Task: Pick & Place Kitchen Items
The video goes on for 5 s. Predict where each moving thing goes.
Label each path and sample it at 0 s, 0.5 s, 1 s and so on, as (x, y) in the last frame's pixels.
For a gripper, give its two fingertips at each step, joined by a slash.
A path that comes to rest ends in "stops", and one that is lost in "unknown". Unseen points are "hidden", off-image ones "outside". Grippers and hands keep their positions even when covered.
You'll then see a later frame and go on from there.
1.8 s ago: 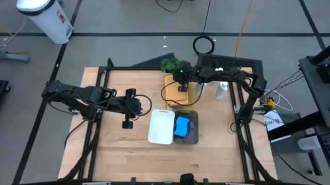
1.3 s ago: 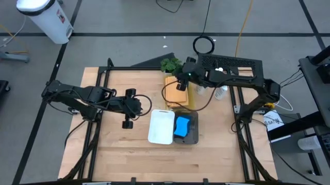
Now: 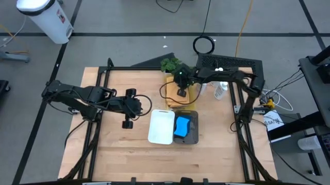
robot's left gripper: (143, 109)/(142, 112) (143, 109)/(142, 112) (143, 109)/(142, 112) (143, 109)/(142, 112) (143, 109)/(142, 112) (144, 109)/(144, 112) (139, 101)/(139, 104) (130, 90)/(131, 92) (132, 91)/(133, 94) stops
robot's right gripper: (177, 85)/(177, 85) (177, 84)/(177, 84) (181, 94)/(181, 94) (181, 87)/(181, 87) (194, 73)/(194, 73) (208, 74)/(208, 74) (221, 79)/(221, 79) (207, 99)/(207, 99) (207, 102)/(207, 102) (201, 105)/(205, 100) (199, 96)/(205, 91)

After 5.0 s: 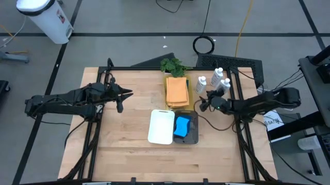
robot's right gripper: (199, 96)/(205, 91) (193, 92)/(198, 88) (193, 91)/(196, 88) (193, 90)/(197, 86) (196, 99)/(200, 93) (217, 107)/(221, 103) (218, 103)/(220, 101) (212, 81)/(214, 77) (226, 87)/(236, 80) (223, 85)/(231, 80) (222, 85)/(228, 82)

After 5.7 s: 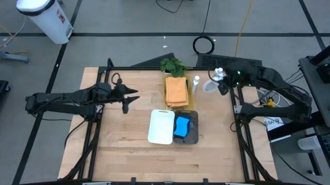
white lotion bottle: (212, 84) (193, 95) (174, 107) (170, 109) (168, 106) (165, 100) (161, 94) stops
robot's left gripper: (138, 91)/(139, 96) (158, 96)/(158, 107) (170, 105)/(169, 116) (170, 108)/(169, 114) (170, 105)/(170, 106) (162, 96)/(162, 97) (163, 96)/(163, 98) (163, 98)/(163, 99) (162, 94)/(160, 99) (155, 80)/(154, 93) (162, 85)/(161, 95)
robot's right gripper: (219, 80)/(221, 79) (196, 104)/(197, 101) (182, 109)/(182, 105) (179, 110)/(179, 106) (189, 106)/(189, 99) (180, 101)/(181, 94) (161, 105)/(161, 94) (157, 103)/(157, 96) (158, 103)/(158, 100) stops

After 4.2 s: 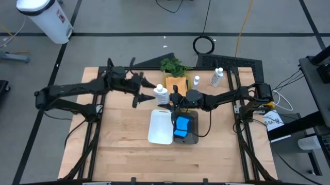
white lotion bottle: (162, 95) (162, 96) (162, 96) (160, 95) (157, 99) (158, 109) (158, 114) stops
robot's left gripper: (157, 88)/(155, 98) (160, 85)/(159, 96) (162, 84)/(161, 94) (161, 87)/(161, 92) (154, 89)/(154, 93) (159, 105)/(159, 109) (158, 108)/(158, 113) (160, 109)/(160, 114) (160, 107)/(160, 115) (158, 100)/(159, 108) (156, 101)/(157, 109)
robot's right gripper: (158, 104)/(159, 101) (159, 104)/(159, 101) (159, 104)/(159, 101) (159, 104)/(159, 101) (168, 104)/(170, 95) (172, 104)/(174, 95) (172, 103)/(173, 95) (172, 103)/(173, 95) (173, 103)/(175, 94) (189, 89)/(195, 82) (212, 76)/(221, 74)

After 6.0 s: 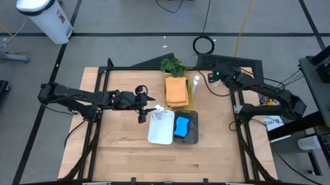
white lotion bottle: (195, 85) (195, 85) (195, 85) (192, 89) (188, 95) (185, 102) (186, 102) (188, 102) (188, 100) (187, 97) (186, 95)
white lotion bottle: (217, 77) (217, 77) (209, 75) (207, 78) (213, 85) (218, 93) stops
folded orange cloth: (176, 90) (176, 90) (176, 90) (176, 90) (175, 90) (174, 90) (174, 90) (174, 90) (172, 91) (169, 91) (167, 91)
yellow tray: (179, 92) (179, 92) (179, 92) (178, 93) (177, 93) (175, 93) (175, 93) (175, 93) (174, 93) (173, 94) (172, 95)
robot's right gripper: (217, 71)/(224, 70) (217, 71)/(221, 70) (211, 69)/(213, 68) (203, 76)/(205, 74) (191, 93)/(192, 92) (183, 98)/(183, 97) (180, 106)/(182, 99) (187, 110)/(193, 102) (186, 105)/(194, 99) (188, 105)/(191, 103) (188, 102)/(191, 99)

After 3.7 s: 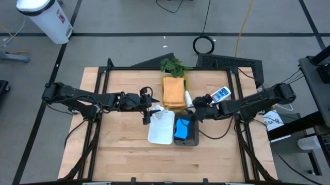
white lotion bottle: (189, 102) (188, 99) (186, 96) (183, 90) (176, 87) (169, 95) (166, 96) (161, 94) (158, 99) (156, 107) (157, 107)
folded orange cloth: (174, 90) (171, 91) (168, 91) stops
robot's left gripper: (160, 102)/(161, 110) (160, 102)/(161, 110) (160, 102)/(161, 110) (160, 102)/(161, 110) (165, 96)/(166, 105) (165, 95)/(163, 105) (164, 92)/(162, 102) (166, 92)/(164, 103) (165, 97)/(165, 101) (162, 108)/(161, 111) (163, 106)/(163, 109)
robot's right gripper: (186, 109)/(193, 101) (186, 106)/(193, 101) (188, 105)/(191, 103) (189, 99)/(192, 96) (186, 94)/(188, 89) (181, 106)/(181, 101) (177, 108)/(178, 102) (171, 103)/(172, 98) (169, 105)/(170, 98) (174, 106)/(175, 97) (163, 113)/(164, 103)

